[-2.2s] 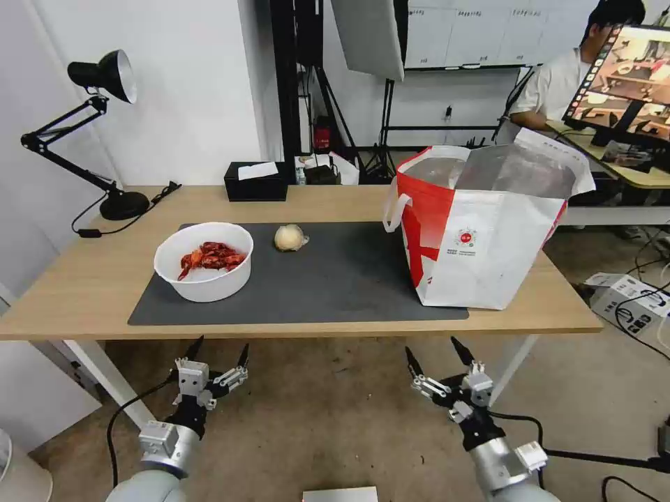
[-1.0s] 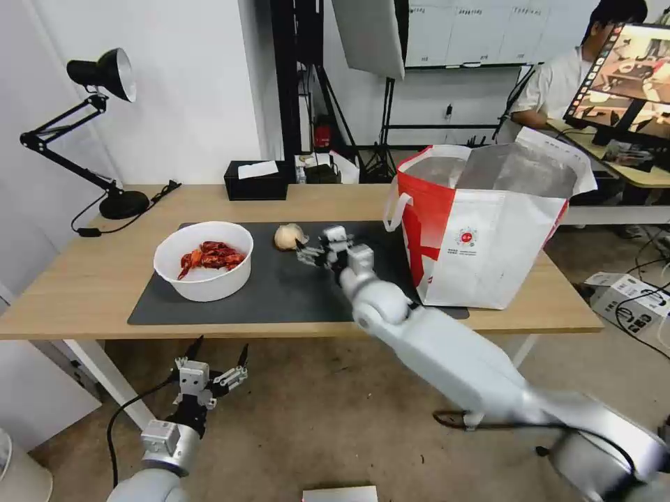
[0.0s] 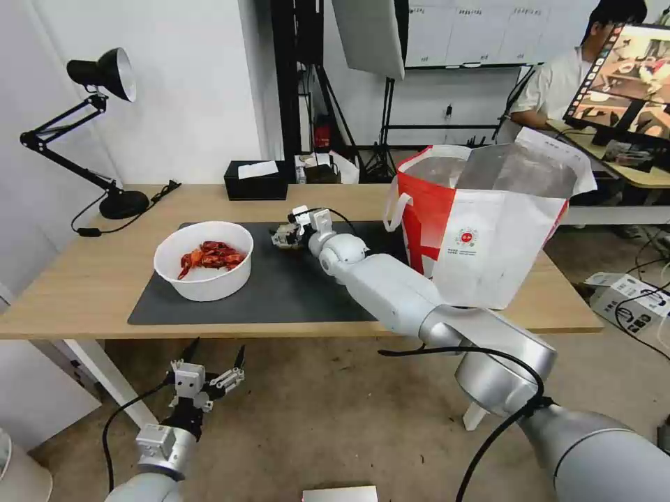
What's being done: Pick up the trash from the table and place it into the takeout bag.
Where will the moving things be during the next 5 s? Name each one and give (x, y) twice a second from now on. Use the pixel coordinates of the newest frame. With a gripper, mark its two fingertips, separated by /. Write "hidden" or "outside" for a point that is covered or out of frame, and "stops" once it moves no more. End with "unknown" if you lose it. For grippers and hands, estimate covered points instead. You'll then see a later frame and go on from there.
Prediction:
beige round bun in plastic wrap: (290, 237) (290, 234) (291, 227) (292, 221) (306, 198) (389, 145) (479, 115) (472, 145) hidden hidden hidden
robot's right gripper: (303, 221)/(272, 233) (305, 228)/(275, 240) (297, 235)/(282, 241) (290, 223)/(287, 224) (304, 201)/(301, 202) (393, 141)/(390, 142) (481, 115)/(478, 116) (479, 146)/(458, 148) (502, 149)/(448, 153) (497, 146)/(443, 150) (466, 242)/(418, 252)

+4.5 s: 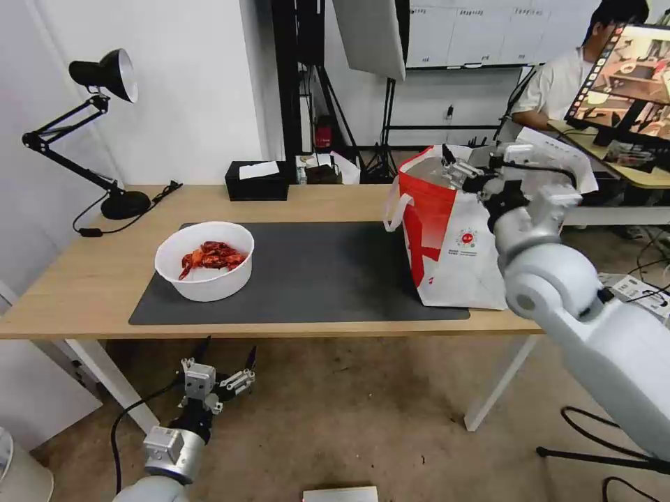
robot's left gripper: (208, 339)/(256, 348) (208, 337)/(256, 345) (207, 340)/(255, 348) (207, 343)/(255, 351) (207, 345)/(255, 352) (164, 277)/(213, 279) (153, 234)/(197, 238) (138, 247)/(180, 246) (136, 263)/(176, 254) (155, 270)/(193, 261) (168, 268)/(189, 263)
robot's right gripper: (500, 144)/(445, 148) (466, 234)/(418, 244) (457, 332)/(410, 343) (450, 354)/(404, 362) stops

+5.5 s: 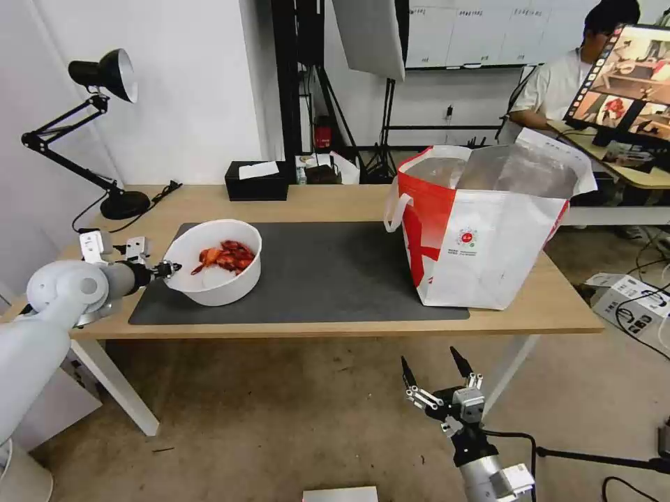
white bowl with crayfish: (214, 261) (233, 248) (306, 185) (389, 139) (440, 127) (475, 122) (506, 116) (494, 133) (483, 151) (483, 165) hidden
robot's left gripper: (179, 266)/(180, 265) (198, 243)/(198, 243) (273, 172)/(273, 172) (346, 123)/(346, 123) (392, 123)/(392, 123) (415, 111)/(415, 111) (445, 110)/(446, 110) (430, 121)/(430, 121) (433, 134)/(433, 134) (435, 147)/(435, 147) (431, 159)/(448, 160)

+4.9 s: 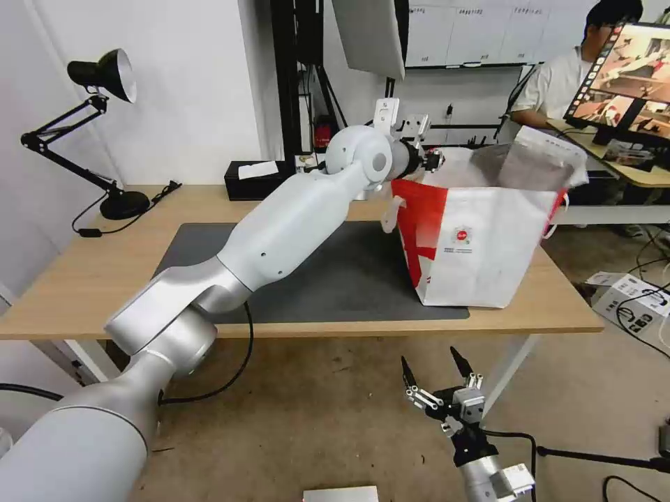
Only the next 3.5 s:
robot's left gripper: (433, 158)/(446, 159) (416, 152)/(453, 153) (364, 158)/(406, 158) (298, 192)/(336, 191) (232, 250)/(273, 254) (174, 300)/(221, 302) (156, 332)/(204, 331) (156, 331)/(204, 330)

